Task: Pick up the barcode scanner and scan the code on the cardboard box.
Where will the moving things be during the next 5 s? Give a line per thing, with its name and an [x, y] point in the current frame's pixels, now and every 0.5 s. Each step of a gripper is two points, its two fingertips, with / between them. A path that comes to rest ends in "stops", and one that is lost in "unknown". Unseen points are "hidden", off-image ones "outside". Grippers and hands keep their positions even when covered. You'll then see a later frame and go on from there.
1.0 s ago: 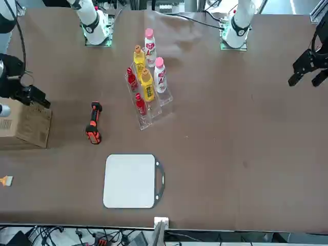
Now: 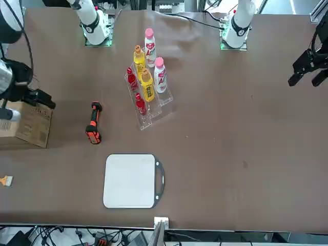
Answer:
orange and black barcode scanner: [94, 124] [94, 124] [94, 124] [94, 124] [94, 124] [94, 124] [94, 124] [90, 122] [71, 115] [36, 104] [13, 100]
left gripper: [34, 105]/[54, 108] [54, 110]/[71, 112] [73, 115]/[87, 117] [88, 120]/[100, 121] [89, 122]/[101, 123] [90, 122]/[101, 124] [91, 122]/[99, 124] [88, 121]/[95, 122] [68, 113]/[77, 115] [38, 104]/[49, 107] outside

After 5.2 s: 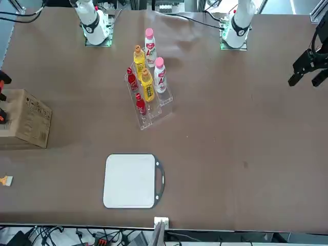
orange and black barcode scanner: [1, 98] [1, 99] [1, 101] [4, 101] [30, 106] [64, 113] [87, 117] [94, 119] stops
left gripper: outside outside outside outside [26, 105]/[37, 107] [61, 112]/[70, 114] [84, 116]/[92, 117] [91, 118]/[99, 119] [90, 119]/[100, 121] [76, 115]/[91, 117] [55, 107]/[74, 109]

